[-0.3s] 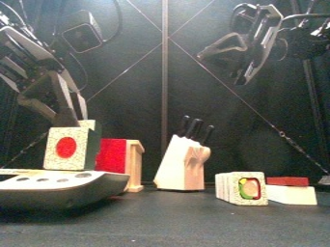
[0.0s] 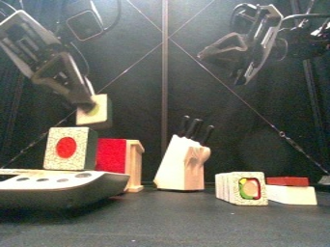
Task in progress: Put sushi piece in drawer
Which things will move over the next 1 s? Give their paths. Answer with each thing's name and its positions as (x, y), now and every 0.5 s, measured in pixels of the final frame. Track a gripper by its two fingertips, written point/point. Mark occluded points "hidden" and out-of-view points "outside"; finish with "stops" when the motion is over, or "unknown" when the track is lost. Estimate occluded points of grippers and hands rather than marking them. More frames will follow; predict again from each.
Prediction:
sushi piece with green center: (94, 111) (113, 113) hidden
left gripper: (92, 107)/(97, 105) (112, 110)/(110, 113) (106, 125)/(101, 129)

